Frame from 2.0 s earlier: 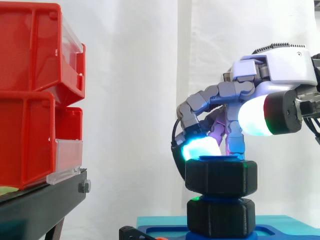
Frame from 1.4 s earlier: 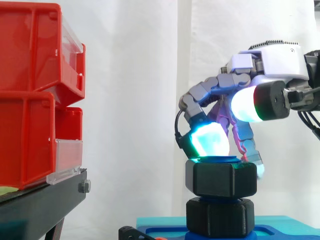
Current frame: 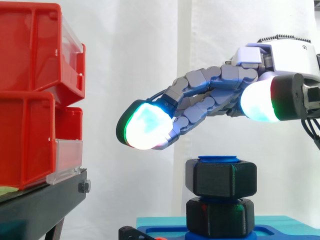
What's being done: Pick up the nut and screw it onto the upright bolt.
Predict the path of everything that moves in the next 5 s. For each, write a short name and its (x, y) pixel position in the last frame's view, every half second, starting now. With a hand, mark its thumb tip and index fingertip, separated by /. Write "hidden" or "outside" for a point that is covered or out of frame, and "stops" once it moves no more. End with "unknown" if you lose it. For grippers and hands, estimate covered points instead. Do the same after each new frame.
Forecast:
five-fingered robot hand: (242, 101)/(135, 145) (243, 104)/(134, 147) (246, 120)/(137, 163) (247, 126)/(140, 170) (250, 131)/(147, 179) (251, 131)/(158, 186) (249, 130)/(169, 188) (246, 130)/(184, 190) (242, 132)/(196, 190) (238, 127)/(206, 185) (229, 100)/(207, 166)

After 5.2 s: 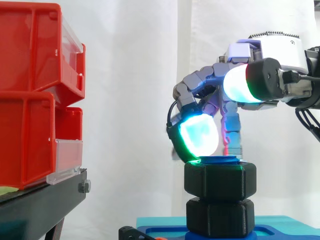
five-fingered robot hand: (225, 84)/(205, 156) (229, 85)/(175, 151) (234, 86)/(144, 146) (238, 92)/(141, 153) (242, 102)/(148, 166) (247, 111)/(156, 176) (248, 119)/(165, 183) (241, 116)/(177, 179) (238, 118)/(199, 181) (235, 119)/(210, 178) (232, 101)/(188, 161)

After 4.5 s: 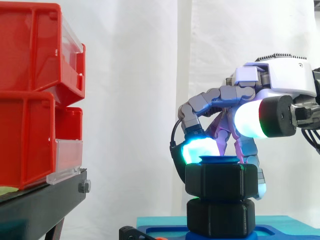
five-fingered robot hand: (235, 119)/(210, 178) (232, 101)/(188, 161) (228, 82)/(165, 145) (232, 87)/(159, 151) (240, 106)/(164, 169) (244, 113)/(169, 176) (244, 115)/(178, 176) (239, 116)/(199, 174) (234, 115)/(211, 168) (228, 95)/(177, 154) (230, 90)/(156, 145)

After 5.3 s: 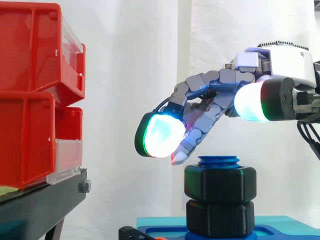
five-fingered robot hand: (235, 101)/(156, 155) (238, 113)/(160, 166) (244, 127)/(178, 181) (242, 127)/(195, 184) (239, 124)/(214, 176) (231, 102)/(197, 164) (223, 74)/(148, 123) (231, 82)/(145, 133) (242, 100)/(149, 155) (247, 109)/(153, 169) (245, 103)/(155, 168)

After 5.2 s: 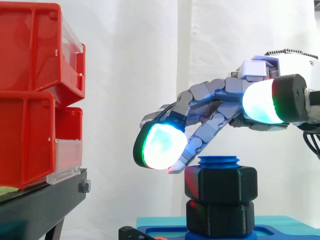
five-fingered robot hand: (244, 101)/(155, 167) (243, 106)/(161, 173) (249, 122)/(174, 184) (247, 126)/(186, 185) (242, 127)/(198, 185) (240, 117)/(181, 168) (237, 105)/(157, 147) (243, 106)/(152, 153) (250, 111)/(152, 165) (257, 116)/(152, 177) (257, 118)/(161, 185)

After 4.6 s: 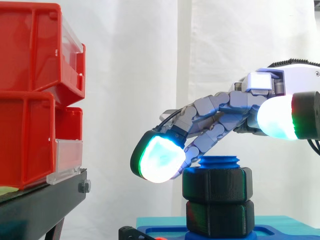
five-fingered robot hand: (258, 117)/(151, 179) (257, 119)/(163, 187) (251, 114)/(179, 187) (244, 109)/(181, 178) (237, 104)/(173, 165) (233, 102)/(166, 158) (236, 107)/(160, 159) (238, 111)/(154, 161) (245, 130)/(159, 179) (255, 152)/(165, 197) (258, 160)/(168, 203)

